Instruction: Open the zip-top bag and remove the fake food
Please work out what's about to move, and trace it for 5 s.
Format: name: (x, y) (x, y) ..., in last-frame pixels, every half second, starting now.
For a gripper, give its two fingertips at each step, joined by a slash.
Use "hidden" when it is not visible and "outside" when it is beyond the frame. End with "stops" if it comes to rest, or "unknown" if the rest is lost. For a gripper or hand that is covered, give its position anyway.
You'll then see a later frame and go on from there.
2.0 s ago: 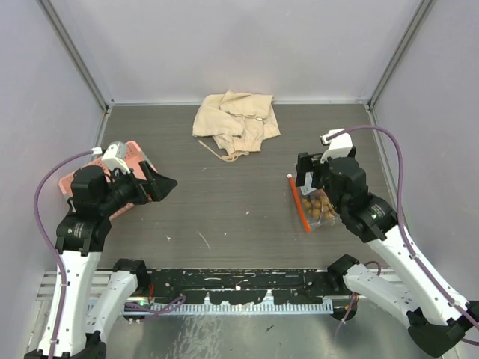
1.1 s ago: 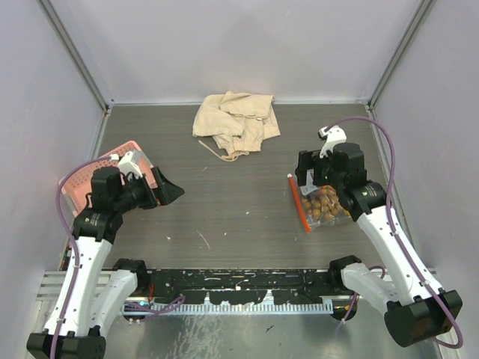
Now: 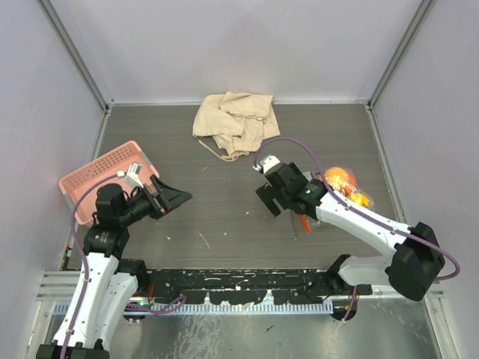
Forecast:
clear zip-top bag of fake food: (329, 197) (329, 197) (329, 197) (331, 197) (333, 197) (334, 197) (321, 194) (286, 194) (262, 211) (251, 217) (248, 220)
robot's left gripper: (180, 203)/(190, 194) (182, 207)/(191, 197) (184, 209)/(192, 199) (184, 211)/(192, 202) (184, 212)/(192, 204) (185, 213)/(193, 204) (185, 213)/(193, 205) (194, 195)/(201, 197) (215, 189)/(226, 201) (211, 187)/(223, 200) (206, 194)/(219, 203)
robot's right gripper: (277, 203)/(298, 187) (283, 205)/(300, 188) (290, 202)/(297, 194) (297, 204)/(302, 197) (301, 201)/(305, 197) (303, 199)/(304, 198) (303, 194)/(303, 194) (272, 173)/(273, 172) (270, 186)/(271, 185) (252, 188)/(253, 188) (246, 194)/(247, 193)

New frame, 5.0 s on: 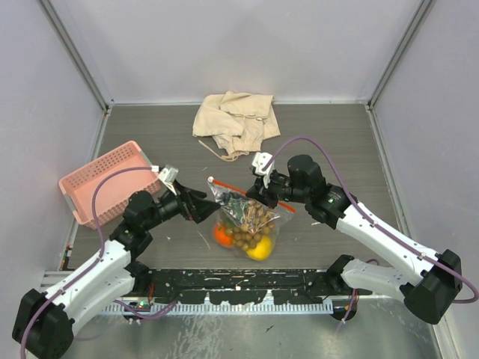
clear zip-top bag of fake food: (248, 221) (248, 221) (247, 222) (246, 220) (246, 221) (243, 221) (243, 220) (248, 213) stops
robot's left gripper: (206, 194)/(219, 203) (210, 189)/(219, 196) (217, 194)/(218, 194) (218, 193)/(218, 193) (218, 194)/(219, 195) (219, 194)/(219, 195) (218, 193)/(219, 194) (202, 185)/(214, 201) (208, 180)/(219, 201) (214, 180)/(224, 203) (220, 181)/(227, 197)
robot's right gripper: (246, 194)/(247, 193) (245, 195)/(245, 194) (245, 195)/(246, 195) (232, 196)/(241, 176) (224, 197)/(229, 174) (227, 195)/(228, 179) (226, 189)/(226, 189) (234, 185)/(234, 184) (233, 179)/(234, 179) (232, 184)/(232, 184) (231, 187)/(231, 186)

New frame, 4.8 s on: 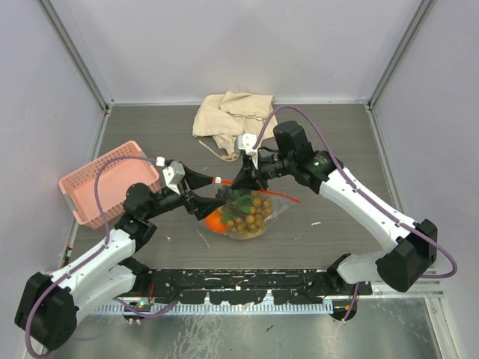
clear zip-top bag of fake food: (246, 210) (244, 211) (242, 212) (240, 213) (238, 214) (237, 214) (237, 214) (236, 214) (236, 214) (239, 215) (242, 216)
robot's left gripper: (216, 180)/(225, 200) (224, 181)/(230, 194) (227, 185)/(228, 187) (226, 189)/(226, 190) (223, 190)/(223, 191) (222, 189)/(222, 190) (222, 189)/(222, 190) (220, 187)/(221, 188) (218, 185)/(222, 193) (220, 182)/(225, 193) (224, 188)/(224, 188)
robot's right gripper: (231, 187)/(231, 186) (229, 186)/(229, 186) (228, 187)/(228, 187) (221, 194)/(221, 172) (207, 190)/(208, 180) (207, 185)/(208, 179) (209, 181)/(210, 179) (217, 180)/(217, 178) (221, 181)/(222, 179) (222, 181)/(223, 179) (225, 182)/(226, 180)

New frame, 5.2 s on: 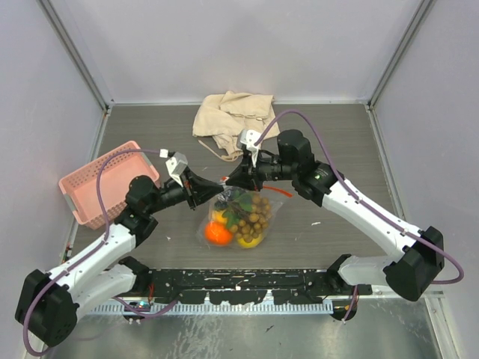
clear zip-top bag of fake food: (242, 216) (243, 218) (244, 219) (245, 219) (249, 217) (251, 211) stops
robot's left gripper: (222, 186)/(222, 187) (217, 181)/(223, 194) (227, 185)/(228, 188) (226, 186)/(226, 187) (221, 178)/(222, 179) (224, 159)/(225, 160) (225, 161)/(230, 176) (240, 174)/(240, 187) (242, 179)/(242, 179) (237, 179)/(237, 180) (235, 176)/(236, 177)
robot's right gripper: (227, 181)/(228, 179) (228, 184)/(228, 182) (228, 186)/(228, 184) (230, 185)/(230, 183) (237, 182)/(237, 180) (243, 175)/(244, 173) (245, 172)/(246, 170) (243, 175)/(244, 173) (242, 176)/(243, 174) (245, 177)/(246, 175) (248, 177)/(249, 175)

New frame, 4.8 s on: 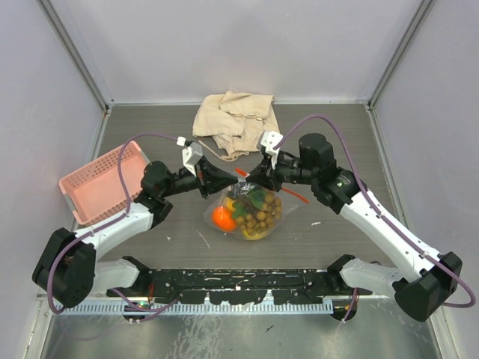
robot's left gripper: (237, 177)/(237, 178) (230, 166)/(234, 181) (240, 161)/(240, 171) (246, 172)/(245, 176) (246, 175)/(246, 176) (240, 167)/(240, 168) (235, 160)/(235, 161) (232, 151)/(230, 168) (240, 168)/(238, 183) (244, 175)/(242, 185) (244, 179)/(244, 180)

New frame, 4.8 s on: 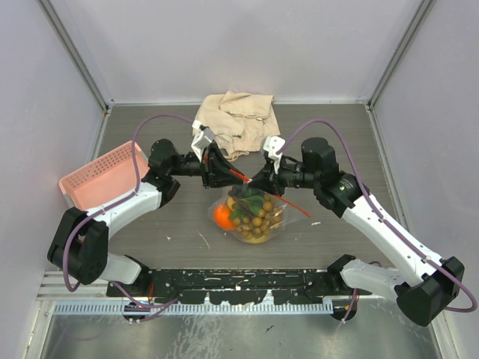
clear zip-top bag of fake food: (253, 211) (251, 210) (248, 202) (244, 198) (242, 197) (241, 196) stops
robot's left gripper: (244, 177)/(244, 181) (242, 177)/(242, 178) (234, 169)/(234, 170) (228, 164)/(228, 165) (224, 161)/(224, 162) (222, 159)/(222, 160) (221, 158)/(221, 159) (220, 156)/(220, 157) (219, 155)/(219, 156) stops
robot's right gripper: (250, 183)/(250, 181) (250, 183)/(250, 181) (250, 183)/(251, 181) (250, 182)/(251, 180) (251, 182)/(252, 180) (252, 183)/(252, 181) (253, 183)/(254, 181) (255, 184)/(255, 182) (257, 185)/(258, 183) (261, 189)/(262, 187) (264, 191)/(265, 189)

